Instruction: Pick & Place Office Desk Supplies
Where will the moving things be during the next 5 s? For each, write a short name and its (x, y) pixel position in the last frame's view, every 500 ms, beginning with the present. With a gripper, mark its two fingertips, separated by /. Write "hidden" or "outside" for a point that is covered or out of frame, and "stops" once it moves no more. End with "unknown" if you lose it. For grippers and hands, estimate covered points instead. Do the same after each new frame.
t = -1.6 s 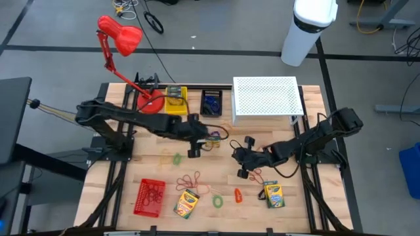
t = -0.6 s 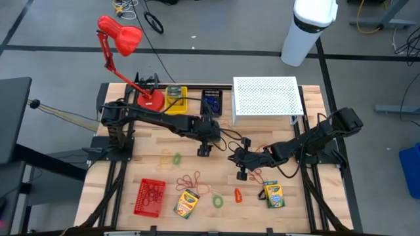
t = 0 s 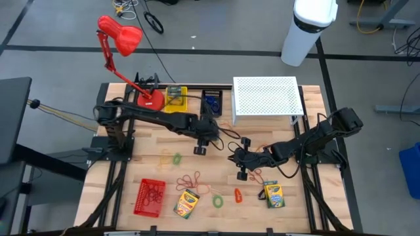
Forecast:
robot's left gripper: (212, 135)/(211, 140) (189, 114)/(188, 120) (181, 104)/(181, 109) (177, 99)/(177, 104) (176, 98)/(176, 103) (175, 99)/(175, 104) (173, 99)/(174, 104) (173, 97)/(174, 105) (172, 92)/(172, 103) (166, 88)/(167, 97) (182, 103)/(183, 104)
robot's right gripper: (228, 159)/(228, 157) (228, 159)/(228, 157) (228, 159)/(228, 157) (228, 159)/(228, 157) (228, 159)/(228, 157) (228, 160)/(228, 159) (227, 161)/(227, 159) (227, 161)/(227, 160) (227, 162)/(227, 160) (226, 162)/(226, 160) (220, 162)/(220, 161)

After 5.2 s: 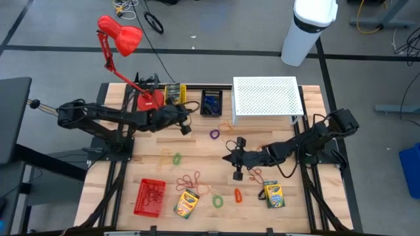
dark red rubber band: (256, 176) (256, 176) hidden hidden hidden (226, 170) (224, 170) (216, 168) (194, 176) (161, 189) hidden
robot's left gripper: (192, 109)/(192, 110) (200, 135)/(200, 135) (198, 139)/(198, 139) (198, 140)/(198, 140) (210, 147)/(210, 152) (227, 160)/(225, 170) (231, 166)/(229, 172) (227, 167)/(227, 167) (202, 168)/(202, 168) (162, 190)/(162, 190) (151, 195)/(151, 195)
robot's right gripper: (223, 158)/(223, 158) (239, 158)/(240, 155) (257, 175)/(260, 167) (256, 174)/(259, 168) (241, 170)/(241, 170) (226, 169)/(226, 168) (224, 168)/(224, 168) (224, 167)/(225, 164) (232, 174)/(234, 168) (231, 165)/(231, 164) (231, 164)/(231, 164)

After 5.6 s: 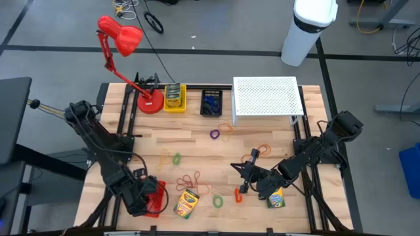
small pink-orange rubber band: (264, 149) (264, 149) (264, 149) hidden hidden hidden hidden hidden (223, 175) (218, 176) (213, 176)
robot's left gripper: (149, 193)/(149, 201) (180, 196)/(180, 197) (205, 166)/(205, 167) (209, 172)/(209, 173) (209, 173)/(209, 173) (211, 166)/(210, 167) (211, 162)/(210, 168) (215, 165)/(214, 173) (222, 167)/(221, 177) (222, 174)/(222, 174) (200, 177)/(200, 177)
robot's right gripper: (231, 164)/(231, 164) (230, 167)/(230, 167) (239, 167)/(239, 165) (258, 153)/(262, 149) (259, 151)/(262, 148) (257, 151)/(257, 150) (249, 156)/(249, 156) (230, 172)/(230, 172) (223, 179)/(223, 179) (223, 179)/(223, 178) (228, 179)/(228, 168)

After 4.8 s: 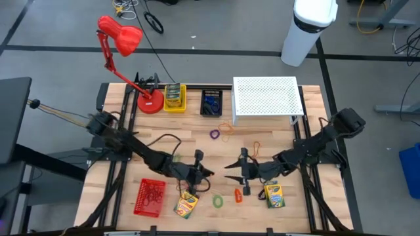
small pink-orange rubber band: (213, 176) hidden hidden hidden hidden (150, 206) stops
robot's left gripper: (214, 173)/(214, 174) (173, 185)/(173, 185) (149, 198)/(149, 198) (149, 200)/(149, 204) (157, 191)/(156, 197) (165, 180)/(165, 183) (178, 163)/(179, 171) (179, 158)/(181, 166) (177, 158)/(178, 165) (177, 158)/(178, 165) (181, 160)/(181, 161)
robot's right gripper: (225, 177)/(225, 168) (230, 172)/(230, 168) stops

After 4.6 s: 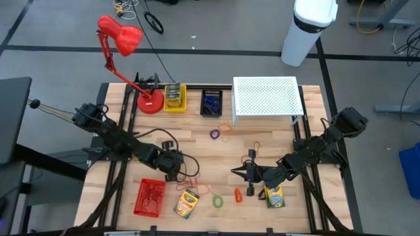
robot's left gripper: (178, 158)/(179, 164) (184, 158)/(184, 159) (203, 115)/(203, 116) (210, 103)/(210, 104) (209, 99)/(211, 105) (208, 120)/(208, 120) (206, 141)/(206, 141) (204, 147)/(204, 148) (188, 142)/(188, 144) stops
robot's right gripper: (231, 171)/(231, 170) (231, 171)/(231, 170) (231, 171)/(231, 170) (231, 172)/(231, 170) (231, 173)/(231, 171) (231, 173)/(231, 172) (226, 165)/(226, 164) (232, 160)/(233, 159) (242, 159)/(243, 158) (255, 152)/(258, 148) (252, 150)/(256, 146)

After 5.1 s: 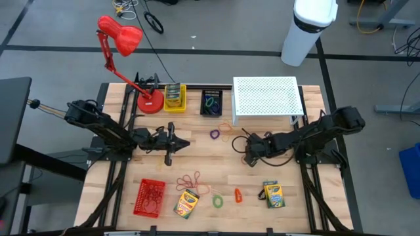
yellow rubber band: hidden hidden hidden hidden (221, 147) (212, 151) (211, 151) (205, 155) (186, 165) (164, 181) (157, 193)
long red rubber band: (251, 153) (251, 153) hidden (246, 151) (241, 148) stops
robot's left gripper: (190, 143)/(190, 144) (190, 143)/(190, 144) (190, 143)/(190, 144) (190, 143)/(190, 144) (201, 140)/(201, 144) (208, 144)/(207, 155) (210, 151)/(210, 151) (206, 151)/(206, 151) (188, 164)/(188, 165) (163, 176)/(162, 176) (149, 193)/(149, 194)
robot's right gripper: (251, 150)/(254, 147) (252, 149)/(253, 147) (246, 144)/(246, 144) (235, 143)/(235, 143) (218, 143)/(218, 142) (213, 149)/(213, 149) (213, 150)/(213, 150) (214, 150)/(216, 143) (223, 158)/(224, 155) (227, 158)/(227, 157) (227, 158)/(227, 157)

